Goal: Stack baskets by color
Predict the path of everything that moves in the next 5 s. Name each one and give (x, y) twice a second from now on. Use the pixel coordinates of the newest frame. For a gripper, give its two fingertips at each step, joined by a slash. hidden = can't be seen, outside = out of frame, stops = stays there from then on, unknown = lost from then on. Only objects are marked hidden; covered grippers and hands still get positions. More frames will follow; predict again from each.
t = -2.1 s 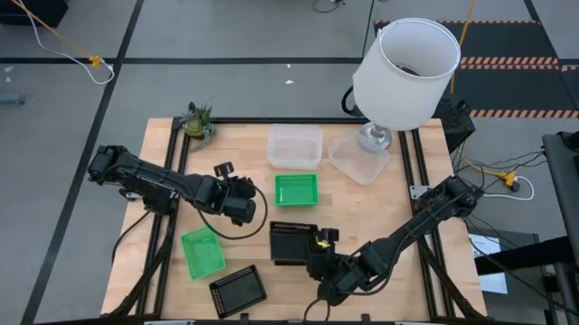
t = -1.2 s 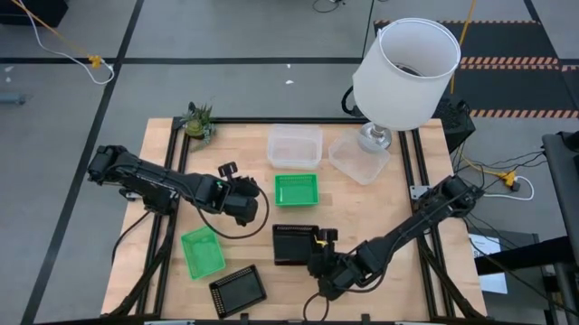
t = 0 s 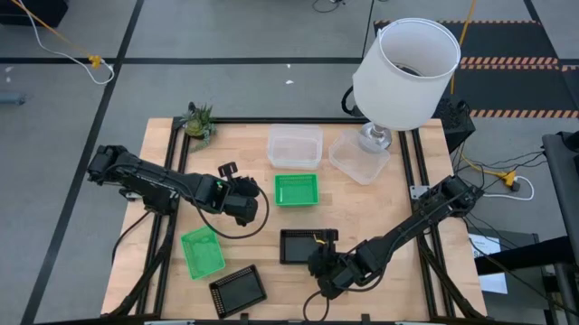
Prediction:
robot's left gripper: (249, 185)/(251, 191) (249, 185)/(251, 191) (249, 185)/(251, 191) (249, 185)/(251, 191) (251, 185)/(253, 192) (257, 182)/(259, 189) (264, 185)/(265, 190) (269, 190)/(269, 191) (273, 200)/(273, 200) (265, 204)/(265, 204) (263, 203)/(263, 204)
robot's right gripper: (311, 261)/(311, 257) (324, 256)/(324, 251) (335, 250)/(335, 249) (323, 248)/(323, 248) (322, 248)/(322, 248) (321, 213)/(321, 213) (321, 196)/(321, 196) (317, 198)/(317, 198) (314, 208)/(314, 208) (322, 208)/(322, 208) (353, 187)/(353, 186)

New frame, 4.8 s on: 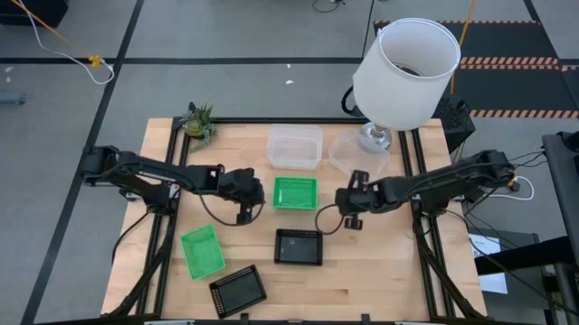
translucent white basket: (359, 157) (359, 157) (358, 156) (359, 156) (359, 155) (351, 151) (331, 145) (305, 139) (290, 132) (294, 132) (296, 139)
robot's right gripper: (343, 197)/(343, 197) (360, 180)/(361, 176) (361, 178)/(363, 171) (368, 185)/(370, 178) (370, 181)/(370, 181) (359, 183)/(359, 182) (349, 180)/(349, 180) (328, 163)/(328, 163) (315, 151)/(315, 151) (313, 152)/(313, 152) (315, 158)/(314, 157)

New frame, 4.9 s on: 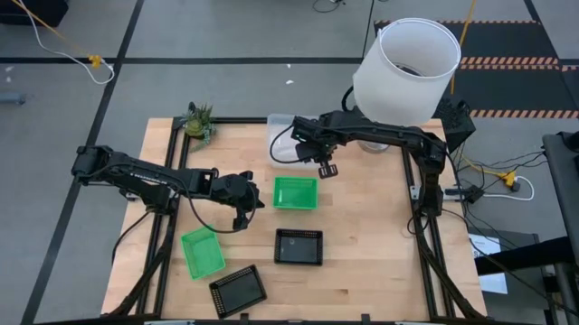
robot's left gripper: (264, 205)/(264, 206) (264, 205)/(264, 206) (263, 206)/(263, 207) (258, 216)/(258, 217) (226, 244)/(226, 245) (205, 249)/(206, 255) (193, 258)/(193, 267) (191, 261)/(186, 269) (188, 263)/(185, 267) (194, 260)/(192, 264) (196, 255)/(192, 263)
robot's right gripper: (315, 157)/(315, 156) (315, 158)/(315, 158) (313, 159)/(312, 151) (312, 190)/(312, 179) (330, 227)/(330, 215) (336, 228)/(335, 217) stops

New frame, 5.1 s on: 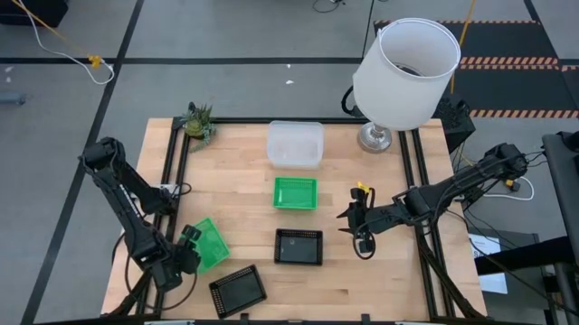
green plastic basket: (204, 246) (203, 241) (204, 240) (213, 232) (226, 221) (240, 209) (272, 191) (297, 189) stops
robot's left gripper: (195, 254)/(190, 263) (195, 255)/(194, 257) (201, 251)/(197, 259) (200, 252)/(198, 256) (206, 252)/(205, 252) (232, 221)/(232, 221) (270, 203)/(270, 203) (297, 202)/(297, 203) (298, 199)/(298, 199) stops
robot's right gripper: (337, 228)/(336, 217) (338, 228)/(336, 217) (337, 228)/(336, 217) (337, 228)/(336, 217) (337, 228)/(336, 217) (337, 228)/(336, 217) (345, 220)/(345, 210) (350, 215)/(350, 204) stops

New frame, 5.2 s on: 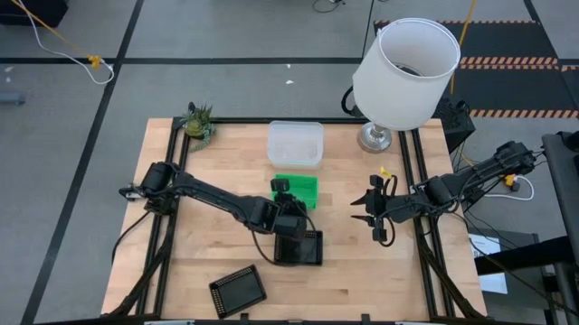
black plastic basket: (238, 292) (238, 292) (238, 292) (238, 292) (238, 292) (238, 292) (238, 292) (238, 292) (238, 290) (234, 285) (241, 265)
robot's left gripper: (295, 196)/(295, 200) (294, 194)/(296, 200) (295, 199)/(295, 200) (291, 216)/(292, 218) (272, 243)/(272, 245) (252, 304)/(251, 307) (247, 314)/outside (235, 308)/(237, 322) (229, 307)/(230, 314) (226, 307)/(227, 307) (229, 286)/(229, 287)
robot's right gripper: (350, 215)/(350, 204) (343, 213)/(343, 202) (342, 212)/(342, 201) (342, 212)/(342, 201) (321, 230)/(320, 219) (307, 273)/(304, 261) (314, 280)/(310, 268) (313, 280)/(310, 268) (313, 279)/(309, 267) (312, 278)/(308, 265) (299, 275)/(297, 262)

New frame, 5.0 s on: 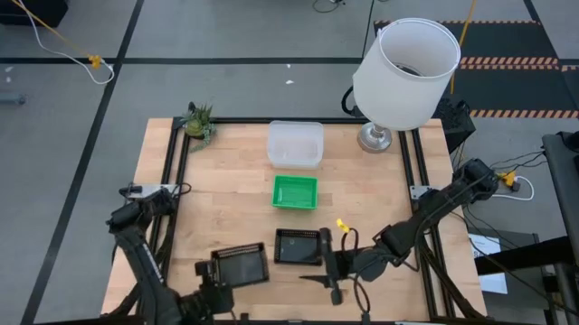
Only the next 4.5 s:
black plastic basket: (241, 265) (277, 241) (284, 244) (289, 242) (298, 247) (300, 244) (300, 244) stops
robot's left gripper: (229, 286)/(229, 287) (263, 261)/(263, 262) (268, 261)/(268, 262) (270, 257)/(271, 267) (266, 246)/(268, 261) (265, 243)/(266, 252) (272, 252)/(272, 259) (287, 253)/(287, 259) (281, 244)/(281, 250) (264, 235)/(263, 241)
robot's right gripper: (299, 275)/(297, 262) (282, 280)/(281, 263) (282, 264)/(282, 257) (287, 261)/(287, 261) (299, 264)/(299, 264) (299, 260)/(299, 259) (299, 260)/(299, 259) (297, 260)/(297, 260) (297, 259)/(297, 259) (295, 257)/(295, 254)

